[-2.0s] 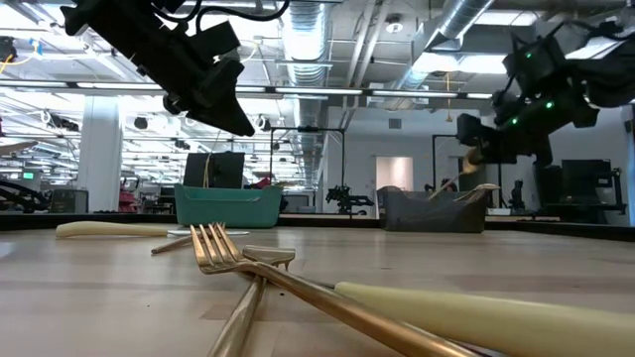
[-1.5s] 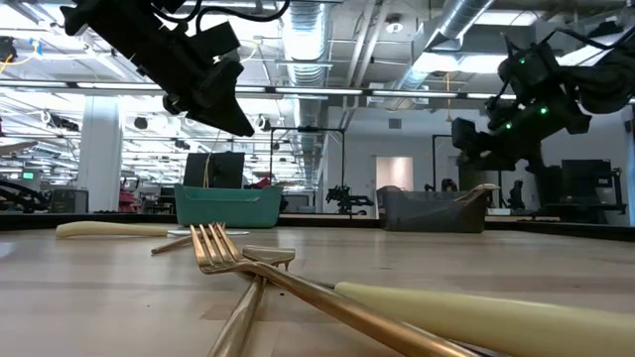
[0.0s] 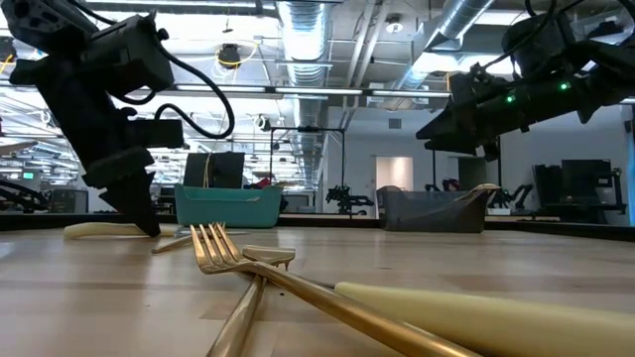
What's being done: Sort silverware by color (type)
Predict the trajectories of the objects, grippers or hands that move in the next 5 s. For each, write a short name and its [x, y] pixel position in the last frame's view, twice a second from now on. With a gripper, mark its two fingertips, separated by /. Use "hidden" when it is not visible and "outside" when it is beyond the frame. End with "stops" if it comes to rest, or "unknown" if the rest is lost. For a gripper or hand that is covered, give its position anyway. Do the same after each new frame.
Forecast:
cream-handled knife: [152, 230] [167, 216] [187, 227] [190, 227] [191, 227] [178, 226] [140, 227] [130, 227] stops
robot's left gripper: [154, 235]/[155, 237] [170, 217]/[170, 218] [206, 159]/[206, 159] [201, 190]/[200, 195] [200, 198]/[196, 203] [197, 230]/[194, 234] [158, 214]/[157, 217] [124, 211]/[121, 214] [132, 213]/[121, 217] [123, 214]/[109, 221] [114, 226]/[105, 230]
robot's right gripper: [415, 136]/[424, 146] [407, 132]/[415, 145] [341, 135]/[349, 149] [325, 131]/[332, 145] [329, 139]/[337, 152] [330, 142]/[338, 155] [332, 146]/[339, 158] [333, 150]/[341, 162] [336, 156]/[343, 167] stops

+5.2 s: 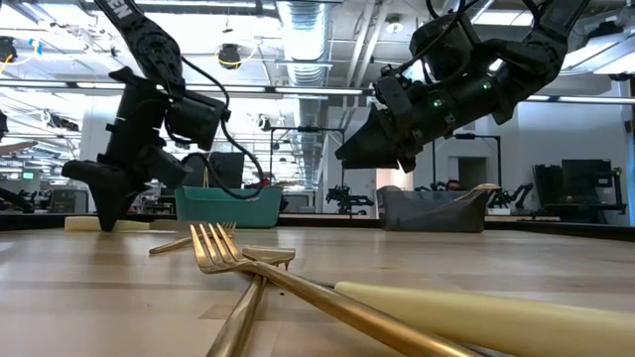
cream-handled knife: [127, 226] [160, 194] [193, 162] [226, 130] [227, 131] [228, 112] [227, 102] [223, 94] [173, 71] [60, 32] [4, 48]
robot's left gripper: [102, 235]/[99, 236] [155, 203]/[154, 203] [216, 160]/[215, 159] [211, 151]/[209, 149] [212, 152]/[210, 150] [216, 128]/[215, 127] [215, 121]/[214, 119] [199, 126]/[196, 122] [164, 80]/[164, 75] stops
robot's right gripper: [335, 156]/[342, 166] [332, 147]/[338, 158] [318, 72]/[319, 91] [297, 52]/[300, 71] [299, 66]/[301, 74] [302, 62]/[307, 79] [296, 40]/[299, 58] [296, 46]/[296, 47] outside outside [41, 24]/[43, 31]

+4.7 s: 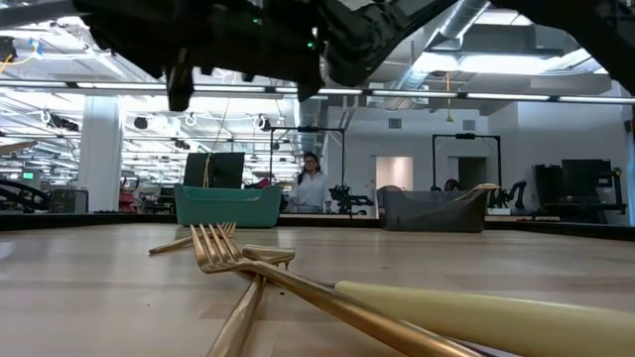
gold fork: [192, 238] [192, 238] [192, 238] [192, 238] [192, 238] [192, 239] [211, 216] [241, 174] [257, 142] [249, 152] hidden
robot's left gripper: [161, 78]/[162, 75] [164, 77]/[165, 74] [163, 77]/[165, 74] [174, 131]/[180, 127] [204, 189]/[214, 185] [209, 234]/[221, 235] [206, 244]/[206, 244] [258, 150]/[258, 150] [273, 145]/[274, 145] [264, 157]/[264, 158] [265, 152]/[269, 154]
robot's right gripper: outside [29, 15]/[33, 33] [60, 26]/[72, 68] [223, 69]/[225, 88] [326, 78]/[329, 88] [351, 90]/[354, 97] [356, 98]/[358, 104] [390, 42]/[390, 51] [402, 71]/[403, 79] [396, 46]/[397, 56] [396, 50]/[397, 59]

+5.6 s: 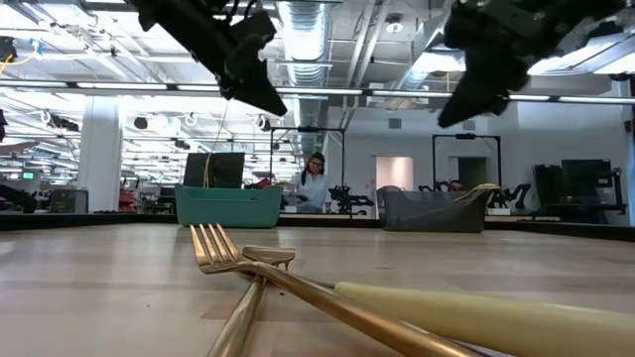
gold fork: hidden hidden hidden hidden hidden [551, 153] [410, 87] [364, 56] [349, 59] [337, 62] [337, 66]
robot's left gripper: [282, 115]/[284, 114] [283, 114]/[285, 114] [276, 138]/[278, 137] [272, 145]/[273, 145] [271, 145]/[273, 145] [270, 146]/[272, 146] [299, 98]/[300, 95] [328, 54]/[330, 42] [342, 61]/[346, 49] [346, 46]/[346, 44] [347, 49]/[347, 49]
robot's right gripper: [439, 119]/[439, 124] [569, 153]/[570, 158] outside outside outside [476, 102]/[477, 103] [382, 32]/[382, 33] outside outside stops

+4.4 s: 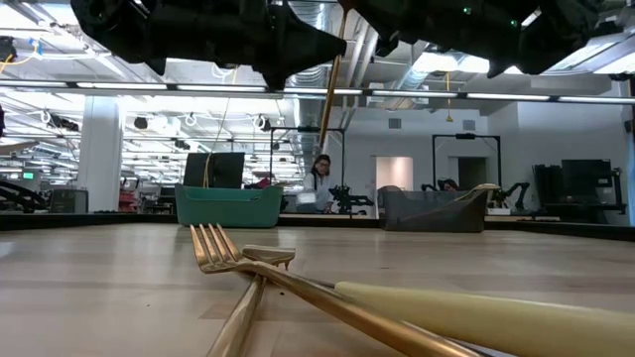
gold fork: [336, 61] [337, 64] [334, 73] [334, 127] [351, 210] [372, 225] [374, 226] [374, 226] [374, 226] [368, 203] [363, 180]
robot's left gripper: [345, 51]/[346, 47] [348, 47]/[348, 47] [346, 60]/[346, 60] [298, 73]/[298, 73] [141, 13]/[141, 13] [150, 46]/[150, 46] [153, 45]/[153, 45] [165, 91]/[165, 91] [167, 110]/[167, 110] [167, 127]/[167, 127] [179, 128]/[179, 128]
robot's right gripper: outside outside [336, 3]/[335, 6] [336, 23]/[335, 28] [347, 80]/[348, 83] [352, 79]/[353, 82] [359, 107]/[362, 110] [372, 186]/[375, 187] [369, 226]/[378, 226] [372, 236]/[383, 235] [369, 229]/[370, 229]

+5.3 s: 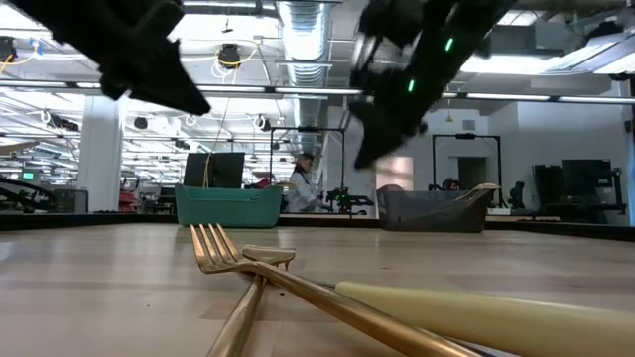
gold fork: [359, 167] [340, 145] [320, 124] [301, 102] [302, 108] [304, 114] [308, 118] [317, 111] [315, 86] [313, 61] [312, 46]
robot's left gripper: [203, 113]/[208, 112] [252, 79]/[262, 76] [275, 55]/[284, 52] [286, 65]/[286, 65] [301, 55]/[301, 55] [294, 70]/[294, 70] [300, 62]/[300, 62] [306, 47]/[306, 47] [302, 46]/[307, 39] [319, 31]/[323, 25] [310, 54]/[310, 54]
robot's right gripper: [358, 171]/[359, 170] [341, 94]/[343, 93] [341, 90]/[342, 89] [337, 91]/[339, 90] [301, 64]/[307, 71] [303, 65]/[310, 70] [299, 69]/[308, 76] [301, 69]/[302, 70] [322, 30]/[323, 31] outside [326, 9]/[327, 16]

